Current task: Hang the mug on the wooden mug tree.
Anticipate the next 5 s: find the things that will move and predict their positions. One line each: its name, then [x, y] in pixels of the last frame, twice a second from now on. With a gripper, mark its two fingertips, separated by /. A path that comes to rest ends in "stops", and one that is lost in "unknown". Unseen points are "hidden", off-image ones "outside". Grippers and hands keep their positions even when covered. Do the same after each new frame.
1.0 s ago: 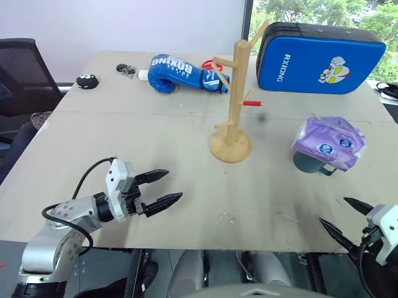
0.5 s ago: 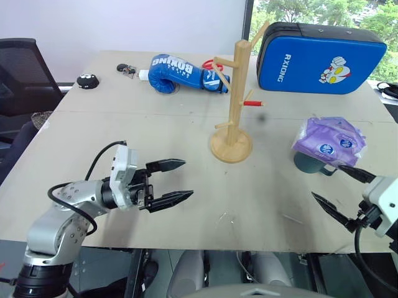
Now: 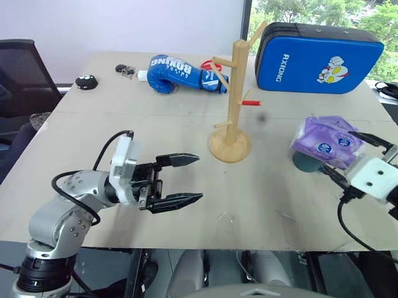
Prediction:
purple wipes packet: [329, 143] [329, 137] [330, 129] [374, 129] [371, 147] [368, 153] [368, 153] [368, 153] [362, 155] stops
teal mug with yellow interior: [318, 151] [318, 151] [318, 151] [318, 151] [318, 151] [318, 151] [318, 151] [319, 155] [300, 134] [259, 119] [238, 121]
left gripper: [200, 158]/[203, 195] [199, 160]/[206, 196] [198, 153]/[205, 189] [206, 148]/[211, 185] [208, 149]/[214, 185] [210, 148]/[215, 185] [212, 146]/[217, 182] [209, 143]/[215, 179] [194, 139]/[202, 172] [171, 142]/[177, 173] [165, 147]/[175, 175]
right gripper: [348, 132]/[316, 163] [333, 137]/[321, 156] [336, 136]/[330, 142] [376, 134]/[371, 139] [371, 151]/[359, 157] [368, 148]/[343, 161] [344, 156]/[328, 165] [343, 155]/[334, 162] [322, 124]/[317, 131] [277, 103]/[274, 109] [254, 101]/[252, 109]

